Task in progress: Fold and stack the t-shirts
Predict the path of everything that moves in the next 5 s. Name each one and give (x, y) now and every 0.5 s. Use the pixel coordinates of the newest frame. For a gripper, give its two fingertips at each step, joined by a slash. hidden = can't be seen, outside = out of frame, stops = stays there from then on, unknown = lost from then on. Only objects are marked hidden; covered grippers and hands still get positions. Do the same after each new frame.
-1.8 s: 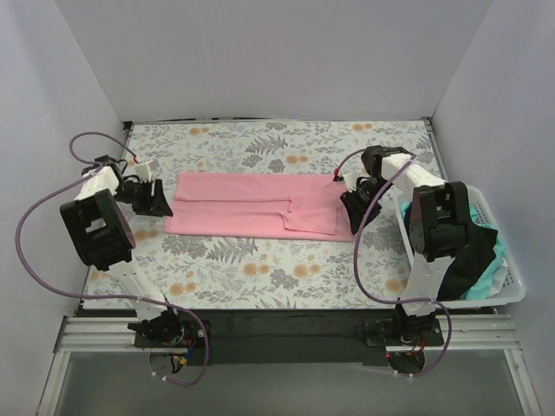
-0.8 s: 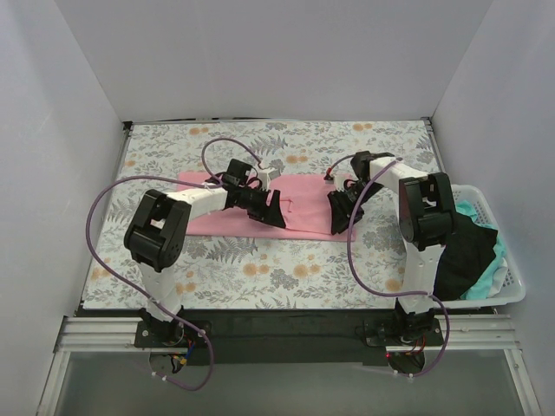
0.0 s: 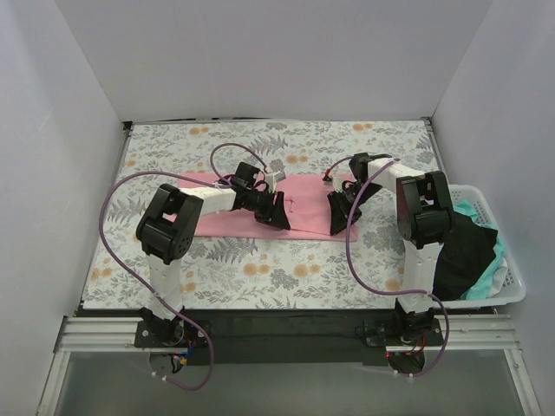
pink t-shirt: (261, 205) (261, 205) (261, 205) (262, 205) (262, 204) (262, 204) (262, 204) (263, 190) (266, 177) (271, 186) (278, 204)
robot's left gripper: (285, 227)/(291, 228) (286, 227)/(291, 227) (288, 225)/(290, 225) (290, 211)/(292, 211) (279, 201)/(281, 200) (259, 188)/(264, 185) (224, 175)/(232, 176) (205, 186)/(213, 187) (210, 182)/(217, 185) (216, 201)/(219, 203) (253, 265)/(256, 269)
robot's right gripper: (331, 234)/(333, 233) (331, 233)/(331, 233) (331, 231)/(331, 231) (327, 205)/(327, 205) (324, 196)/(324, 196) (327, 188)/(335, 188) (330, 212)/(335, 210) (336, 196)/(338, 194) (339, 138)/(349, 125) (337, 135)/(352, 120) (342, 174)/(354, 164)

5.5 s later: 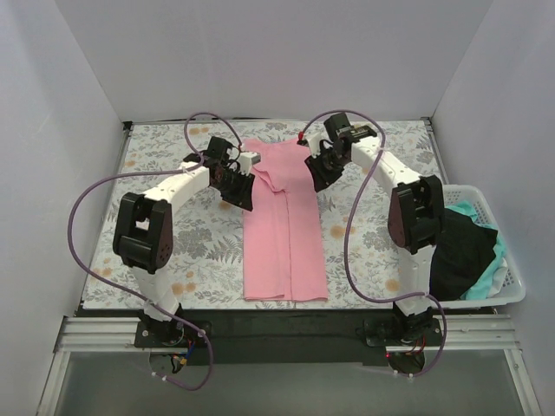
pink t-shirt: (284, 221) (284, 213) (283, 196) (281, 191) (281, 191) (281, 191) (281, 191) (279, 197) (277, 195) (275, 184) (275, 178)
robot's left gripper: (249, 208)/(253, 210) (253, 206)/(257, 207) (253, 187)/(257, 187) (248, 174)/(257, 173) (234, 161)/(247, 186) (251, 249)/(252, 266) (251, 254)/(252, 265) (253, 258)/(253, 260) (251, 256)/(251, 258) (245, 205)/(245, 207) (244, 181)/(245, 183)
robot's right gripper: (316, 190)/(320, 187) (305, 200)/(308, 198) (304, 178)/(307, 176) (299, 166)/(315, 153) (314, 181)/(322, 148) (319, 265)/(315, 252) (317, 261)/(314, 254) (311, 259)/(311, 259) (303, 250)/(303, 250) (303, 204)/(303, 204) (299, 182)/(299, 182)

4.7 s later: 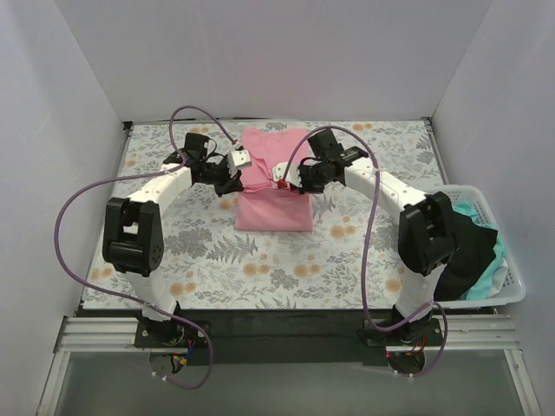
robot's left gripper: (244, 188)/(245, 190) (245, 181)/(245, 182) (240, 164)/(243, 170) (236, 183)/(241, 187) (248, 192)/(253, 192) (229, 180)/(235, 180) (252, 215)/(256, 214) (245, 222)/(248, 217) (249, 211)/(252, 207) (251, 215)/(256, 208) (245, 202)/(248, 200)
robot's right gripper: (299, 190)/(299, 190) (300, 182)/(300, 182) (297, 178)/(295, 161) (300, 173)/(301, 170) (294, 211)/(295, 210) (291, 204)/(294, 199) (292, 211)/(293, 209) (302, 220)/(304, 220) (296, 208)/(303, 209) (292, 211)/(300, 214) (302, 208)/(309, 205)

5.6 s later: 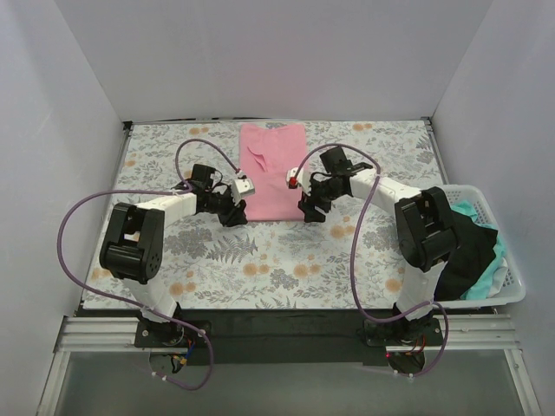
pink t-shirt: (273, 173) (273, 173) (272, 172) (271, 179) (274, 216) (272, 214) (272, 223) (274, 253) stops
robot's left gripper: (245, 216)/(247, 222) (243, 214)/(245, 220) (243, 215)/(243, 217) (242, 210)/(242, 212) (236, 235)/(236, 237) (237, 185)/(238, 186) (240, 217)/(240, 218) (241, 208)/(244, 220) (272, 218)/(272, 232) (277, 233)/(276, 241) (276, 231)/(276, 232)
robot's right gripper: (305, 220)/(307, 203) (308, 223)/(308, 212) (308, 216)/(308, 216) (312, 204)/(312, 204) (316, 234)/(316, 234) (303, 191)/(303, 191) (307, 217)/(307, 217) (299, 205)/(300, 201) (278, 219)/(278, 219) (274, 227)/(274, 226) (274, 232)/(274, 232)

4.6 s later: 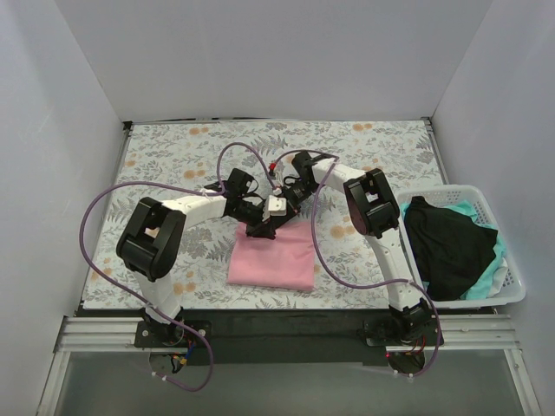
pink t-shirt: (273, 255) (273, 251) (272, 246) (273, 247) (274, 248) (274, 248) (274, 248) (277, 244) (281, 238) (284, 233) (287, 228)
robot's left gripper: (276, 236)/(276, 239) (277, 227)/(277, 229) (276, 212)/(276, 214) (268, 199)/(269, 209) (249, 191)/(254, 200) (246, 203)/(251, 210) (246, 212)/(248, 215) (248, 207)/(248, 208) (251, 204)/(251, 205) (238, 185)/(249, 188) (280, 243)/(291, 237)
robot's right gripper: (274, 228)/(274, 228) (274, 233)/(274, 233) (274, 234)/(274, 234) (277, 229)/(278, 226) (300, 203)/(305, 190) (308, 226)/(312, 215) (311, 226)/(311, 226) (317, 222)/(317, 222) (323, 216)/(323, 216) (321, 196)/(331, 181) (292, 232)/(302, 231)

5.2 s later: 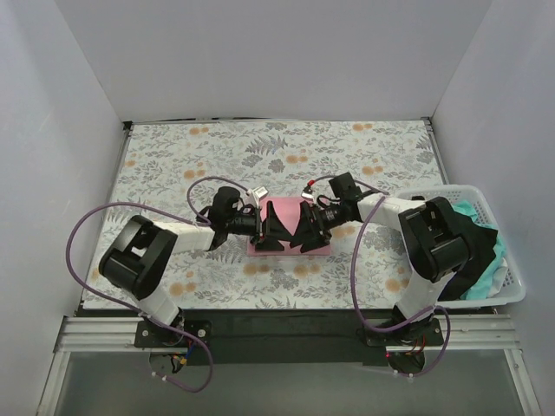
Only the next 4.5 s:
pink t-shirt: (289, 226) (290, 227) (289, 227) (291, 227) (297, 222) (360, 169) (377, 157) (378, 156) (382, 155) (385, 155)
robot's left gripper: (284, 248)/(294, 239) (271, 248)/(280, 233) (255, 219)/(266, 211) (234, 205)/(252, 204) (231, 207)/(251, 206) (232, 202)/(251, 202) (232, 205)/(251, 205) (231, 206)/(251, 206) (229, 206)/(249, 206) (227, 209)/(247, 208)
robot's right gripper: (289, 245)/(299, 250) (302, 243)/(309, 252) (302, 213)/(317, 212) (267, 229)/(284, 212) (287, 232)/(302, 214) (353, 175)/(368, 159) (375, 167)/(391, 150) (356, 155)/(374, 141) (333, 160)/(337, 156) (342, 161)/(345, 158)

